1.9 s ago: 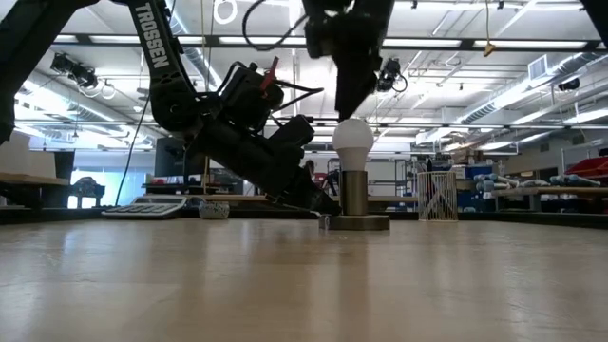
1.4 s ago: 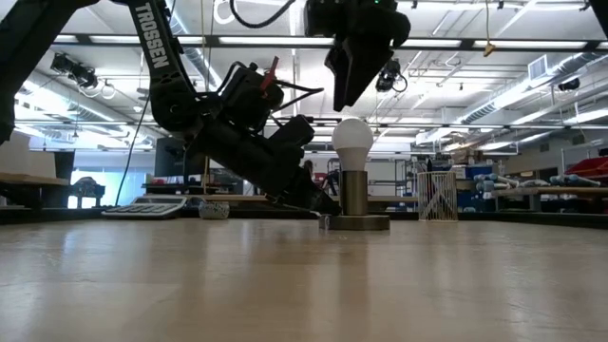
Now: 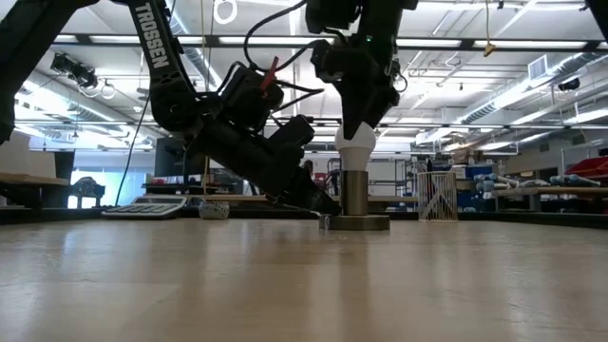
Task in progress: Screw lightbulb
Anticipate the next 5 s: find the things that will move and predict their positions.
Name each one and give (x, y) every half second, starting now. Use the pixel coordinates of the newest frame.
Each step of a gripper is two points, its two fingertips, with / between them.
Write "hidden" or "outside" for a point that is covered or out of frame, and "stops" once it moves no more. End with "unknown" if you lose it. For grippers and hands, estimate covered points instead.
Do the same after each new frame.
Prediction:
robot's right gripper: (348, 139)/(360, 144) (348, 117)/(337, 121) (356, 134)/(341, 137) (335, 135)/(345, 142) (350, 123)/(332, 125) (361, 144)/(348, 145) (345, 143)/(360, 149) (341, 123)/(337, 130) (355, 130)/(336, 132) (345, 135)/(352, 141) (335, 116)/(340, 126)

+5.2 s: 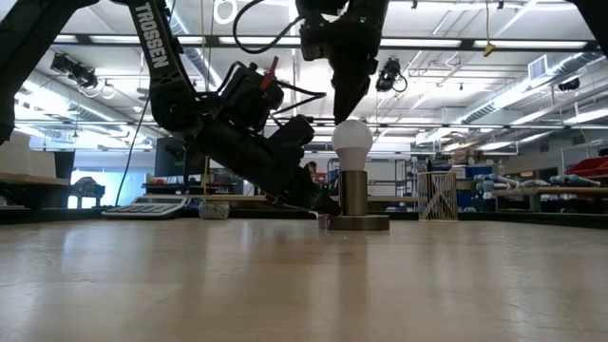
robot's right gripper: (337, 115)/(338, 123) (346, 118)/(343, 124) (345, 119)/(341, 125) (353, 124)/(342, 129) (344, 132)/(353, 139) (333, 109)/(332, 116) (353, 126)/(343, 130) (342, 131)/(353, 137) (352, 117)/(344, 121) (356, 122)/(344, 128) (342, 132)/(350, 138)

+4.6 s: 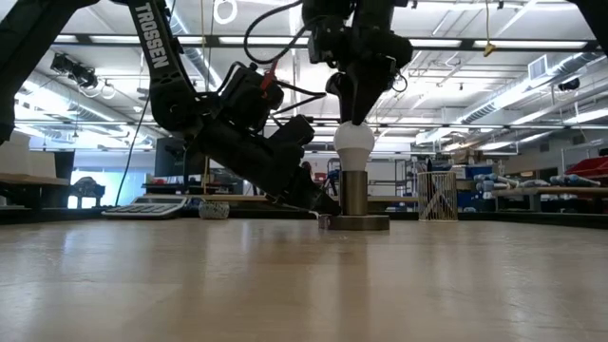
robot's right gripper: (356, 127)/(345, 132) (340, 131)/(350, 138) (356, 113)/(346, 120) (354, 132)/(348, 136) (341, 129)/(349, 134) (350, 101)/(352, 108) (374, 103)/(374, 103) (379, 96)/(379, 96) (392, 106)/(391, 106) (404, 116)/(404, 116) (411, 135)/(411, 136)

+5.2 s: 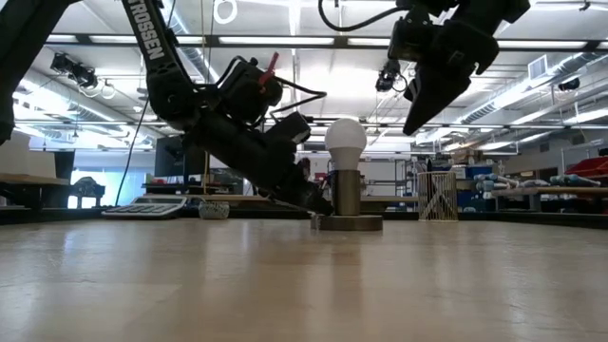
robot's left gripper: (332, 209)/(332, 209) (323, 209)/(323, 209) (323, 202)/(323, 202) (322, 199)/(322, 199) (310, 187)/(310, 187) (289, 149)/(289, 149) (277, 149)/(277, 149) (279, 147)/(279, 147) (299, 160)/(299, 160) (316, 190)/(316, 190) (316, 193)/(316, 193)
robot's right gripper: (406, 132)/(406, 133) (392, 123)/(391, 123) (389, 121)/(388, 121) (390, 139)/(390, 139) (382, 138)/(382, 138) (383, 158)/(383, 158) (383, 160)/(383, 161) (385, 161)/(385, 162) (381, 156)/(381, 157) (377, 145)/(377, 146) (355, 113)/(355, 114)

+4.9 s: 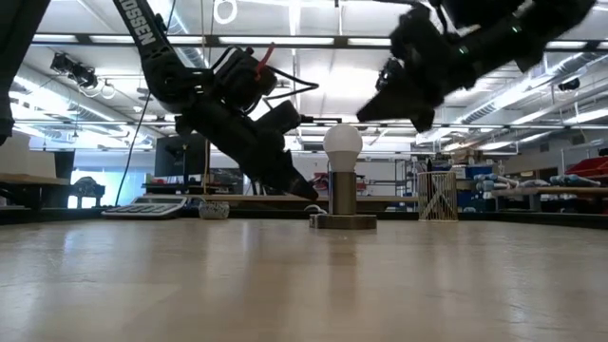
robot's left gripper: (317, 193)/(317, 193) (321, 198)/(321, 198) (325, 207)/(325, 207) stops
robot's right gripper: (359, 119)/(359, 120) (349, 70)/(354, 76) (338, 75)/(352, 94) (333, 116)/(348, 123) (336, 131)/(351, 138) (333, 135)/(345, 143) (349, 136)/(340, 140) (341, 112)/(362, 120) (331, 118)/(359, 128) (333, 133)/(360, 142) (343, 134)/(340, 139)

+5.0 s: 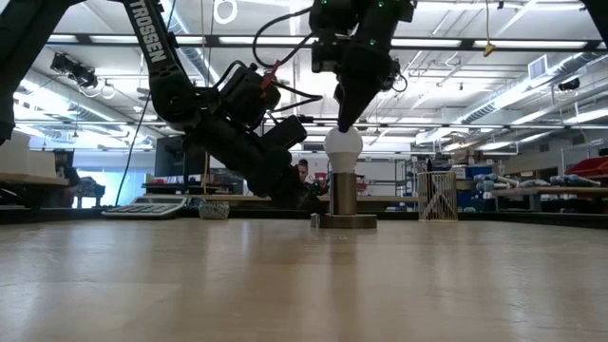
robot's right gripper: (343, 134)/(340, 139) (332, 115)/(355, 125) (332, 133)/(358, 140) (339, 134)/(340, 139) (327, 111)/(345, 122) (330, 132)/(356, 141) (344, 134)/(344, 137) (340, 119)/(357, 127) (325, 133)/(354, 141) (340, 132)/(338, 135) (325, 105)/(331, 111)

